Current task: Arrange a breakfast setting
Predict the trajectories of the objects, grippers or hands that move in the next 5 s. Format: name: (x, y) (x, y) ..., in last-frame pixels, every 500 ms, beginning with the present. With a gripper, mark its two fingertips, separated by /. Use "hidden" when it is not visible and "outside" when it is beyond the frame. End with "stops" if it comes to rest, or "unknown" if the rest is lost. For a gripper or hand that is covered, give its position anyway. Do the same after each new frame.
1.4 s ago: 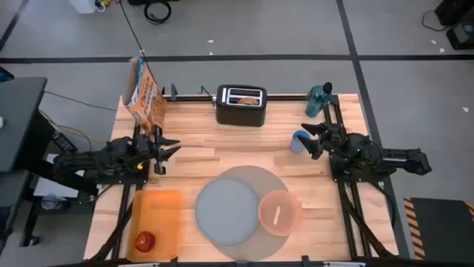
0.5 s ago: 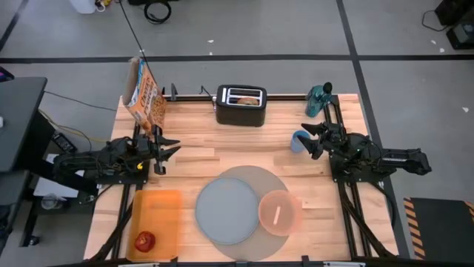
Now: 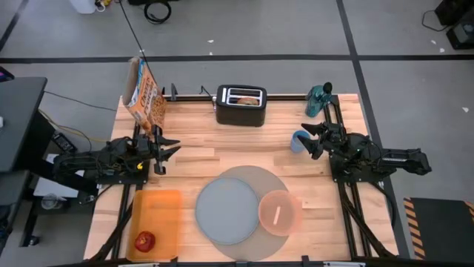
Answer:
robot's left gripper: (181, 142)/(181, 147) (181, 142)/(181, 147) (181, 142)/(181, 147) (181, 142)/(181, 147) (181, 142)/(181, 147) (180, 142)/(181, 146) (176, 137)/(177, 141) (164, 110)/(165, 113) (137, 91)/(140, 93) (125, 99)/(135, 105) (123, 112)/(135, 117)

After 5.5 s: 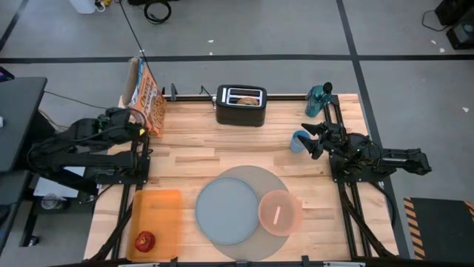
robot's left gripper: (130, 119)/(142, 123) (131, 121)/(143, 125) (130, 122)/(143, 126) (130, 122)/(142, 126) (130, 121)/(142, 126) (132, 125)/(144, 130) (134, 124)/(146, 127) (134, 120)/(149, 122) (135, 116)/(150, 117) (134, 115)/(149, 116) (147, 112)/(160, 114)
robot's right gripper: (297, 135)/(301, 124) (297, 135)/(301, 124) (300, 128)/(306, 118) (301, 129)/(305, 119) (304, 130)/(305, 119) (301, 140)/(301, 126) (302, 146)/(301, 130) (306, 156)/(303, 136) (303, 163)/(300, 143) stops

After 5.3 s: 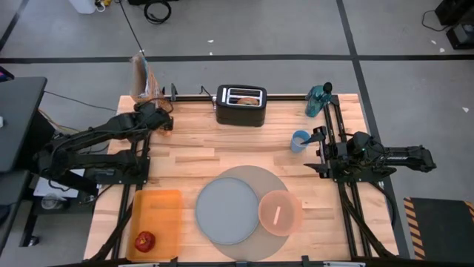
orange Cheerios cereal box: (150, 95) (153, 95) (160, 97) (177, 117) (198, 143) (219, 158) (232, 163) (240, 170) (244, 173) stops
robot's left gripper: (149, 116)/(161, 117) (155, 118)/(162, 119) (159, 119)/(159, 119) (164, 130)/(164, 130) (179, 156)/(179, 157) (193, 165)/(194, 165) (202, 161)/(202, 161) (213, 164)/(213, 164) (215, 165)/(215, 166) stops
robot's right gripper: (303, 163)/(300, 144) (303, 163)/(300, 143) (300, 155)/(299, 136) (300, 153)/(298, 135) (297, 156)/(294, 140) (288, 162)/(288, 145) (279, 168)/(281, 147) (278, 179)/(280, 157) (268, 179)/(273, 158) (264, 175)/(265, 165) (263, 173)/(263, 173)

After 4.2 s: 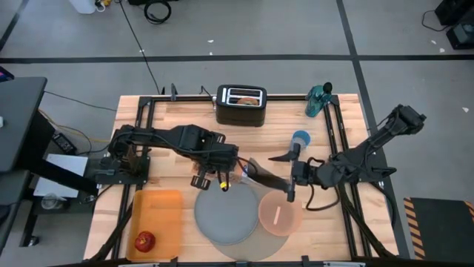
orange Cheerios cereal box: (244, 173) (244, 175) (243, 176) (242, 178) (241, 180) (241, 182) stops
robot's left gripper: (215, 166)/(215, 166) (215, 166)/(215, 166) (217, 161)/(215, 169) (213, 162)/(211, 176) (198, 163)/(197, 176) (195, 166)/(195, 181) (197, 169)/(197, 186) (204, 174)/(204, 191) (205, 173)/(205, 190) (208, 171)/(209, 186) (207, 175)/(207, 186)
robot's right gripper: (265, 178)/(268, 159) (263, 174)/(264, 170) (263, 173)/(263, 173) (265, 180)/(265, 179) stops

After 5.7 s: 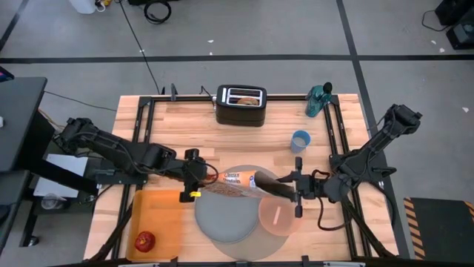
orange Cheerios cereal box: (244, 185) (244, 185) (243, 185) (246, 182) (247, 179) (246, 173) (244, 168) (246, 167) (248, 170) stops
robot's left gripper: (205, 175)/(205, 185) (205, 176)/(204, 186) (204, 177)/(203, 187) (206, 174)/(205, 185) (206, 172)/(205, 183) (204, 167)/(203, 178) (202, 164)/(202, 175) (202, 162)/(202, 173) (206, 164)/(206, 176) stops
robot's right gripper: (271, 189)/(271, 181) (280, 182)/(281, 174) (293, 187)/(293, 178) (299, 185)/(300, 176) (301, 185)/(301, 176) (301, 183)/(301, 174) (304, 175)/(305, 166) (308, 168)/(309, 159) (310, 171)/(311, 161) stops

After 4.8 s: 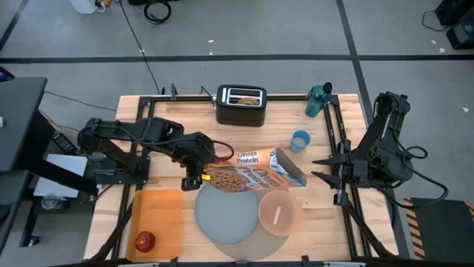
orange Cheerios cereal box: (251, 170) (253, 168) (260, 173) (261, 180) (260, 184) (260, 189) (259, 192) (250, 193) (250, 193) (250, 191) (252, 198)
robot's left gripper: (207, 164)/(207, 176) (209, 163)/(208, 174) (214, 164)/(213, 176) (212, 172)/(211, 184) (212, 174)/(211, 186) (212, 173)/(211, 185) (212, 177)/(212, 190) (206, 178)/(205, 189) (206, 178)/(205, 190) (206, 178)/(206, 190) (207, 185)/(207, 196)
robot's right gripper: (311, 172)/(312, 162) (310, 170)/(312, 161) (311, 171)/(312, 161) (310, 171)/(311, 162) (310, 171)/(311, 162) (310, 171)/(311, 162) (308, 177)/(309, 168) (304, 184)/(304, 174) stops

